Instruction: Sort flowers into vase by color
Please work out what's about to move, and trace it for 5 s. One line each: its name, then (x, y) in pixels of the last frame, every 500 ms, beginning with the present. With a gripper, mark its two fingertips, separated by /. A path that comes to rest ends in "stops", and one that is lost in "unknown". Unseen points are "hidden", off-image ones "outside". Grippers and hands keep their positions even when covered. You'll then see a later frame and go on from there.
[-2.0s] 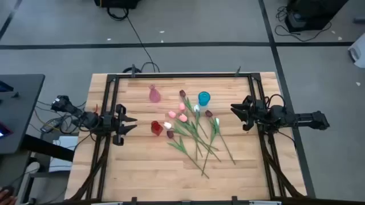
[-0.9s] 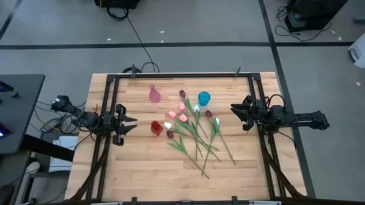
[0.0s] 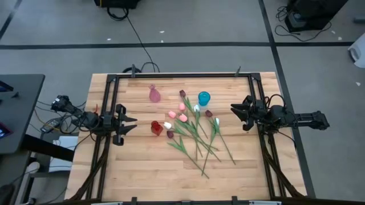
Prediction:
robot's left gripper: (137, 120)/(137, 125) (135, 119)/(134, 123) (129, 114)/(128, 118) (130, 114)/(128, 118) (130, 107)/(130, 112) (129, 107)/(129, 111) (133, 104)/(135, 108) stops
robot's right gripper: (231, 109)/(231, 105) (231, 109)/(231, 105) (231, 107)/(231, 104) (236, 100)/(236, 98) (220, 112)/(222, 109) (217, 114)/(219, 111) (219, 129)/(224, 124) (221, 138)/(225, 133) (220, 136)/(222, 134) (220, 132)/(220, 132) (219, 132)/(220, 131)

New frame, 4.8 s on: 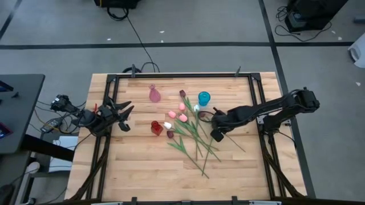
dark purple tulip: (219, 129) (211, 124) (202, 120) (193, 113) (180, 94) (185, 74) (197, 68) (202, 74) (201, 87) (199, 83) (197, 81)
robot's right gripper: (219, 129)/(219, 129) (219, 134)/(222, 131) (219, 131)/(219, 130) (188, 117)/(188, 117) (173, 98)/(173, 98) (187, 71)/(187, 71) (197, 71)/(198, 71) (202, 79)/(202, 79) (203, 92)/(206, 88) (205, 119)/(209, 114) (210, 141)/(214, 139)

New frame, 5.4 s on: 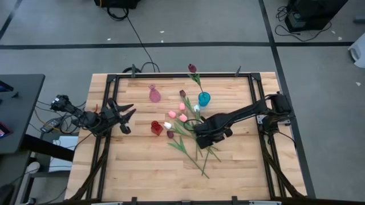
white tulip: (212, 142) (213, 141) (208, 134) (184, 101) (160, 68) (158, 68) (156, 71) (155, 76) (155, 79) (157, 85) (158, 87)
robot's right gripper: (211, 145)/(215, 143) (212, 143)/(214, 142) (208, 137)/(209, 137) (175, 105)/(175, 105) (161, 72)/(161, 72) (157, 69)/(157, 69) (156, 72)/(156, 72) (155, 78)/(155, 78) (156, 81)/(156, 81) (156, 88)/(158, 83) (162, 94)/(165, 87)

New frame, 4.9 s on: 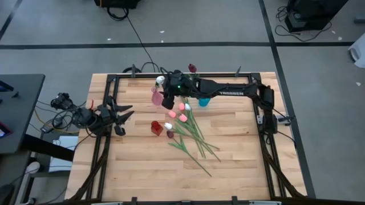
white tulip: (194, 126) (194, 126) (194, 126) (194, 126) (194, 126) (195, 127) (191, 124) (182, 117) (173, 119) (172, 115) (174, 109)
robot's left gripper: (132, 107)/(134, 111) (133, 108)/(135, 113) (133, 108)/(135, 113) (133, 108)/(135, 113) (133, 108)/(135, 113) (133, 108)/(135, 113) (134, 108)/(135, 113) (134, 111)/(135, 116) (136, 113)/(136, 118) (136, 108)/(137, 112) (151, 108)/(153, 112)
robot's right gripper: (160, 92)/(163, 85) (174, 102)/(177, 95) (185, 129)/(189, 122) (192, 132)/(196, 128) (194, 127)/(197, 123) (193, 127)/(197, 125) (194, 122)/(195, 122) (181, 121)/(182, 120) (171, 123)/(172, 122) (171, 114)/(171, 113) (170, 110)/(170, 110)

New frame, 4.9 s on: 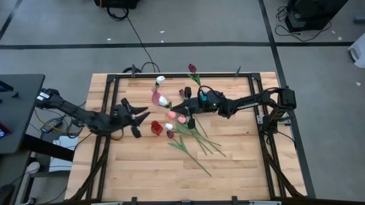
white tulip: (173, 109) (179, 107) (182, 113) (182, 111) (181, 108) (165, 99) (145, 88) (147, 79) (149, 74) (151, 79) (154, 84)
robot's left gripper: (149, 108)/(150, 112) (165, 112)/(167, 117) (175, 111)/(177, 115) (181, 112)/(183, 116) (184, 111)/(185, 112) (170, 103)/(170, 103) (149, 88)/(149, 88) (149, 76)/(149, 76) (155, 79)/(156, 80) (149, 83)/(152, 87) (146, 93)/(149, 98)
robot's right gripper: (171, 110)/(170, 109) (177, 109)/(177, 108) (179, 115)/(179, 114) (179, 113)/(179, 112) (178, 111)/(178, 110) (178, 115)/(177, 108) (177, 117)/(177, 110) (177, 117)/(176, 110) (177, 118)/(176, 111) (176, 118)/(176, 112) (178, 122)/(179, 116)

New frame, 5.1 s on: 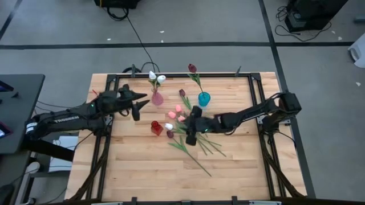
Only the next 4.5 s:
white tulip: (189, 134) (189, 134) (189, 134) (188, 129) (181, 116) (174, 117) (167, 118) (163, 118) (162, 117) (146, 104)
robot's left gripper: (147, 95)/(150, 100) (151, 100)/(152, 106) (151, 104)/(152, 110) (151, 105)/(152, 110) (153, 107)/(153, 113) (163, 119)/(162, 126) (171, 116)/(171, 123) (173, 119)/(174, 123) (172, 120)/(172, 120) (154, 102)/(154, 103)
robot's right gripper: (179, 128)/(181, 121) (185, 140)/(186, 135) (189, 137)/(190, 133) (189, 130)/(189, 129) (176, 119)/(176, 119) (162, 118)/(162, 117) (161, 118)/(162, 117) (162, 119)/(162, 118) (162, 120)/(163, 118) (169, 119)/(170, 113)

